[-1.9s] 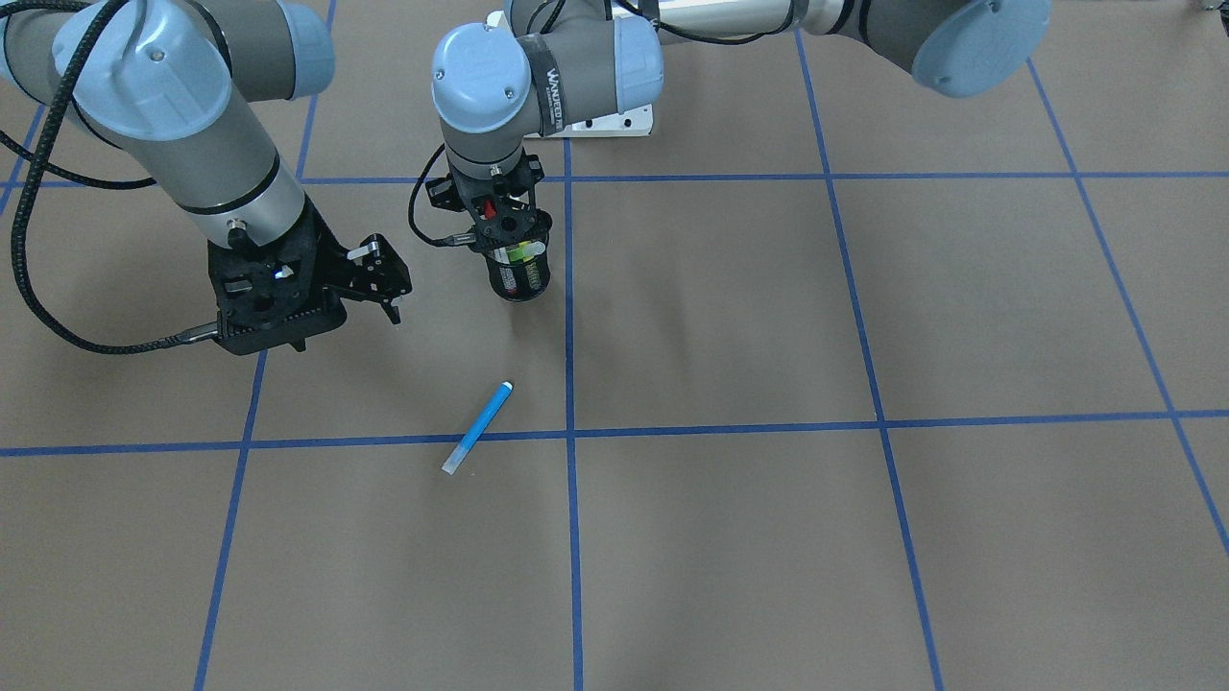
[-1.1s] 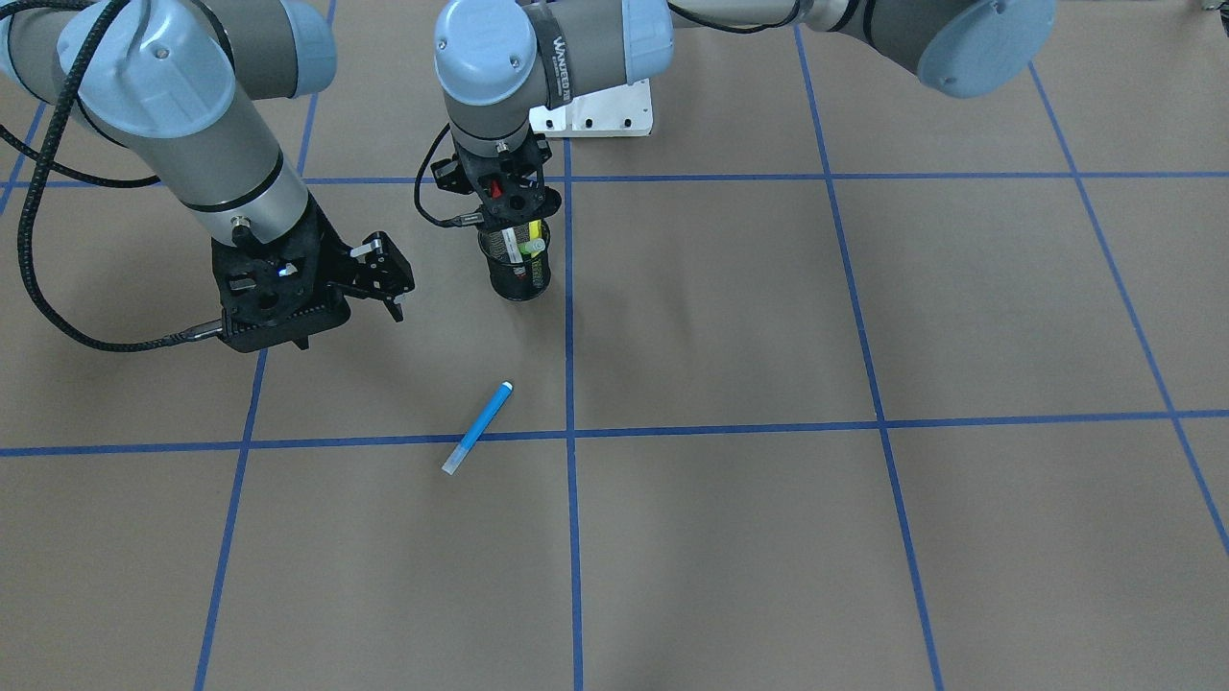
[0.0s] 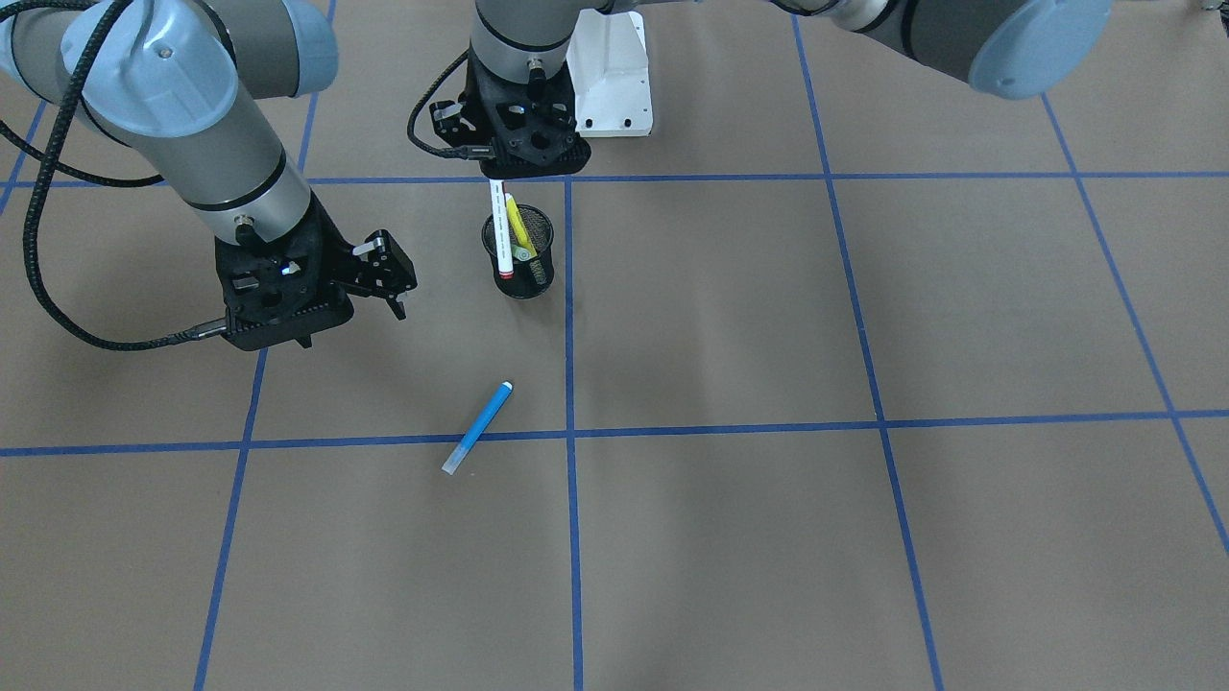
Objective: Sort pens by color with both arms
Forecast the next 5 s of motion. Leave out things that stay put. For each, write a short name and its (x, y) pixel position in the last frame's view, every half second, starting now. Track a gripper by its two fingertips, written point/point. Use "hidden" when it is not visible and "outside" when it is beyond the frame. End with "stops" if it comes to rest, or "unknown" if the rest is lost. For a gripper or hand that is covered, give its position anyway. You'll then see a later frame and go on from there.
red and white marker: (499, 219) (528, 319) (556, 419) (559, 445) (551, 439) stops
robot's left gripper: (502, 162)/(486, 163) (534, 254)/(518, 254) (567, 370)/(551, 370) (573, 406)/(558, 405) (564, 393)/(548, 392) (571, 391)/(537, 386) (621, 378)/(582, 373) (709, 323)/(670, 316) (751, 301)/(713, 295) (762, 301)/(724, 295) (763, 297)/(725, 291)
robot's right gripper: (399, 314)/(313, 340) (402, 312)/(317, 338) (412, 307)/(328, 335) (424, 302)/(341, 330) (427, 298)/(344, 326) (427, 298)/(343, 326) (464, 292)/(382, 316) (520, 273)/(445, 294) (564, 260)/(496, 279) (572, 257)/(511, 273) (565, 263)/(511, 279)

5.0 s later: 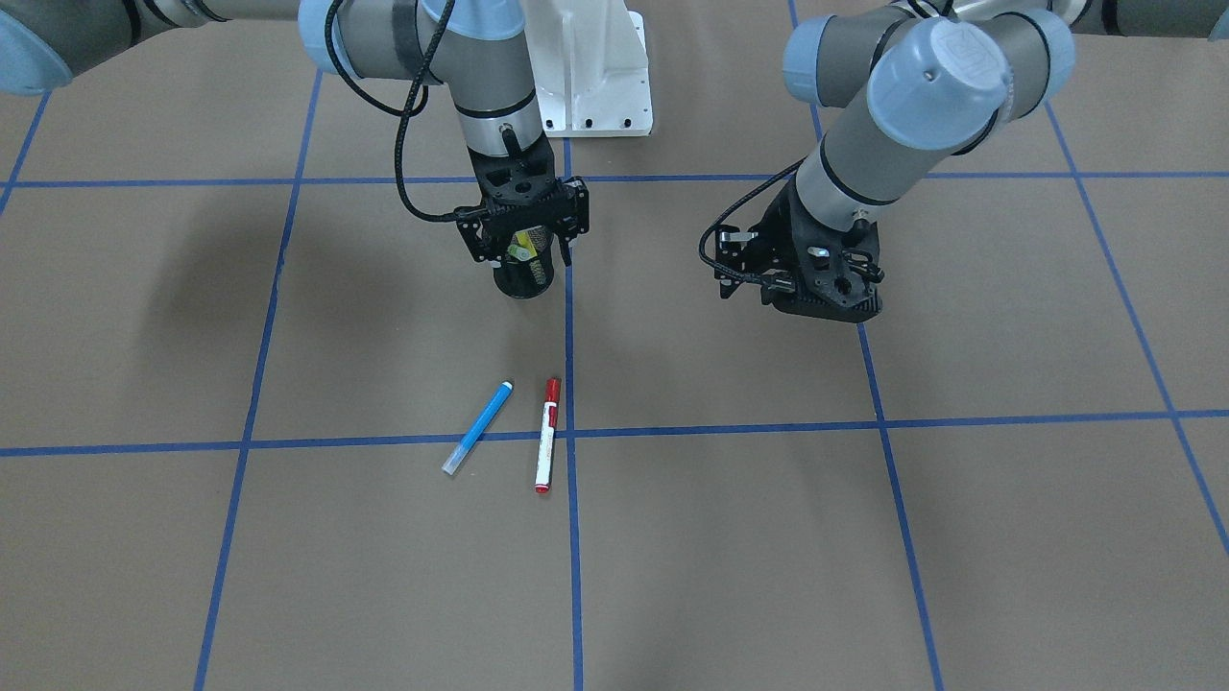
robot's right gripper: (565, 263)/(511, 279) (549, 273)/(499, 288) (553, 267)/(507, 282) (548, 264)/(503, 278) (548, 261)/(510, 273) (542, 262)/(517, 271) (535, 262)/(517, 268) (534, 263)/(516, 269) (534, 261)/(522, 265) (541, 244)/(529, 248) (528, 243)/(515, 248)

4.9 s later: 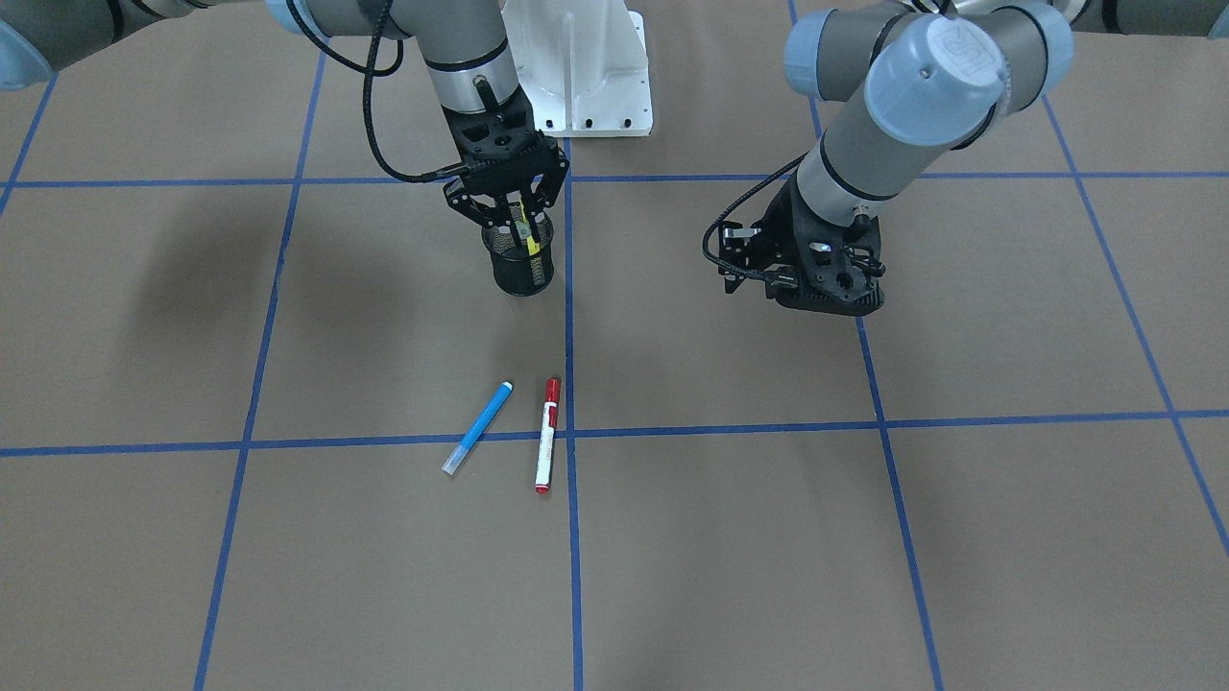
green highlighter pen: (520, 230) (523, 250) (525, 269) (526, 280) hidden hidden hidden hidden hidden hidden (609, 447)
robot's right gripper: (533, 241)/(520, 246) (518, 250)/(504, 255) (536, 284)/(520, 289) (557, 335)/(541, 339) (571, 397)/(555, 401) (587, 414)/(572, 419) (603, 433)/(588, 437) (608, 447)/(593, 450) (609, 442)/(594, 445) (608, 440)/(592, 443) (627, 430)/(571, 441)

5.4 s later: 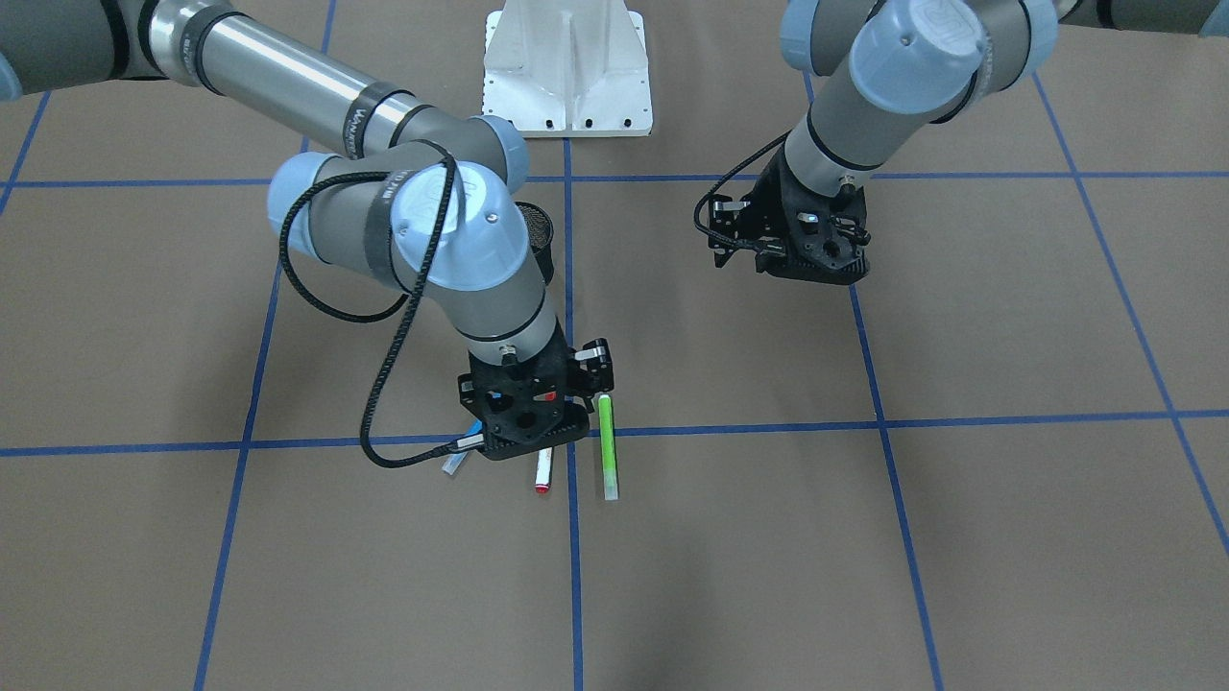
robot's left gripper: (756, 264)/(718, 259) (708, 241)/(670, 240) (643, 202)/(606, 206) (588, 192)/(552, 201) (556, 201)/(520, 212) (530, 199)/(496, 211) (518, 208)/(487, 223) stops
robot's right gripper: (590, 407)/(528, 424) (463, 396)/(399, 419) (337, 394)/(268, 423) (262, 389)/(184, 423) (237, 377)/(153, 410) (206, 378)/(113, 412) (201, 380)/(108, 414) stops

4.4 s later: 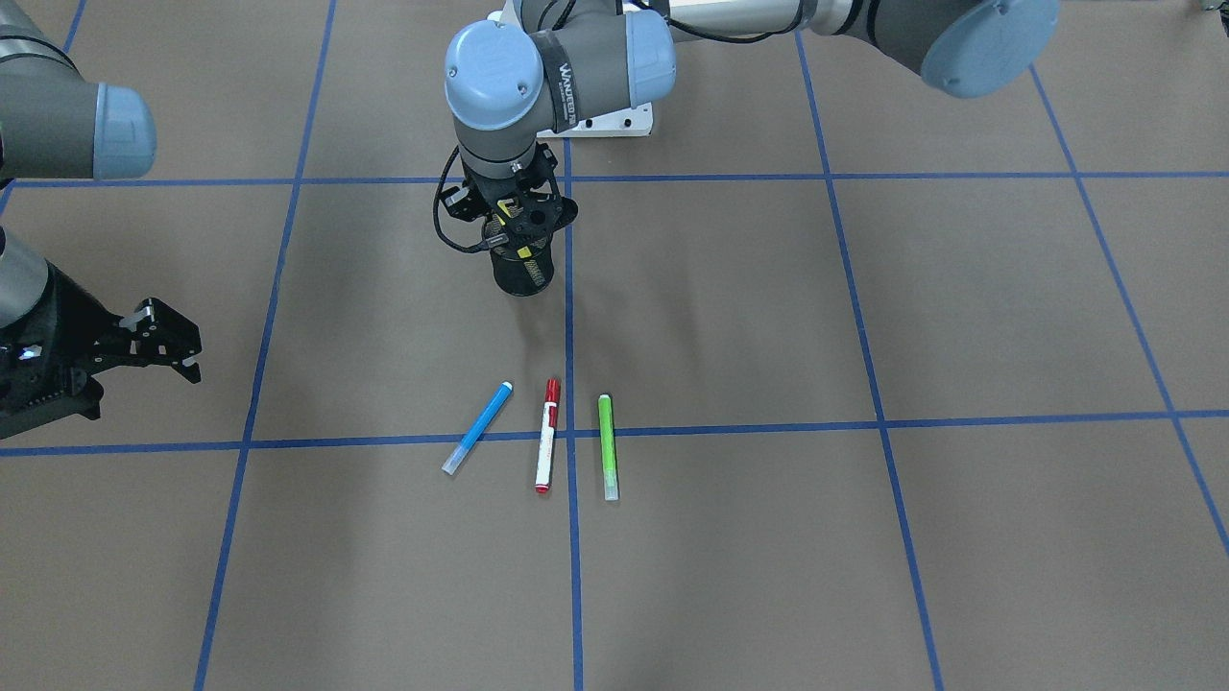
yellow highlighter pen: (519, 242) (519, 242) (519, 242) (519, 242) (519, 242) (518, 241) (518, 235) (522, 216) (527, 197) (568, 277) (623, 396)
robot's left gripper: (515, 201)/(487, 214) (515, 202)/(489, 214) (515, 202)/(490, 214) (513, 202)/(490, 213) (510, 203)/(489, 212) (507, 205)/(493, 211) (502, 200)/(491, 205) (501, 174)/(489, 179) (516, 141)/(503, 145) (566, 189)/(552, 191) (622, 319)/(607, 320)

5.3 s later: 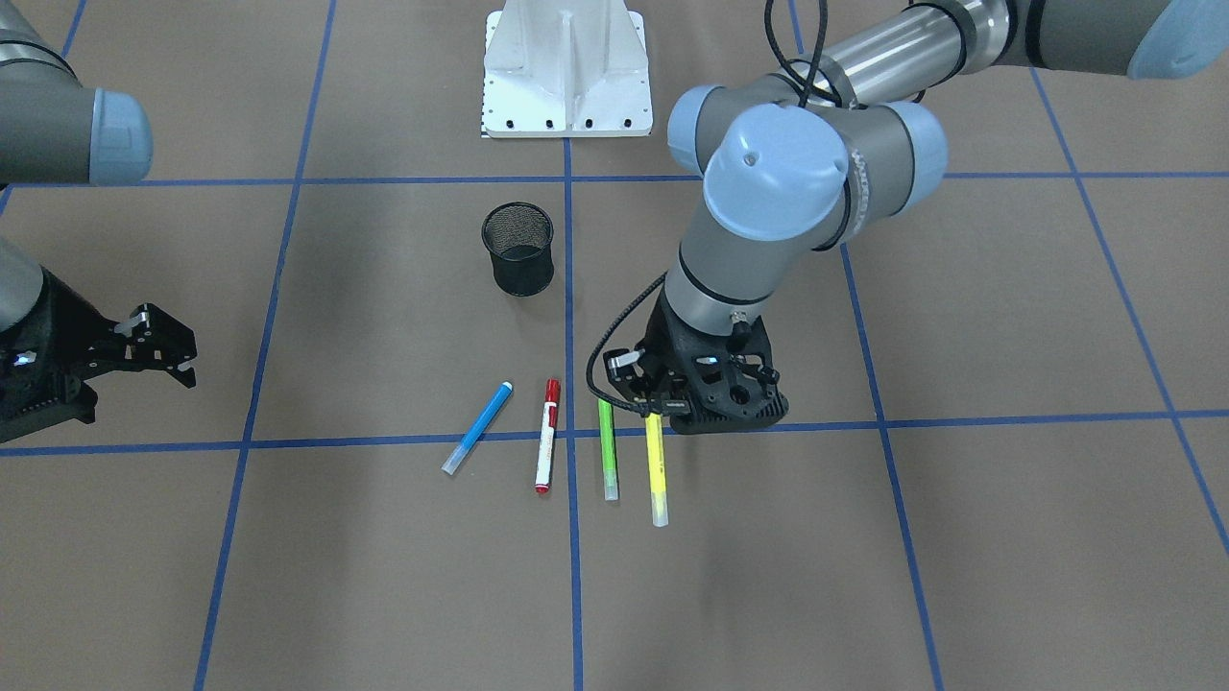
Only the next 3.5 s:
robot's left gripper: (661, 405)/(646, 406) (718, 447)/(704, 448) (681, 427)/(668, 426) (667, 419)/(646, 417) (716, 416)/(655, 409) (912, 418)/(833, 400) (1107, 345)/(1033, 327) outside/(1159, 256)
robot's right gripper: (190, 381)/(97, 414) (191, 381)/(98, 414) (190, 382)/(97, 415) (188, 382)/(96, 414) (160, 392)/(66, 425) (8, 414)/outside outside outside

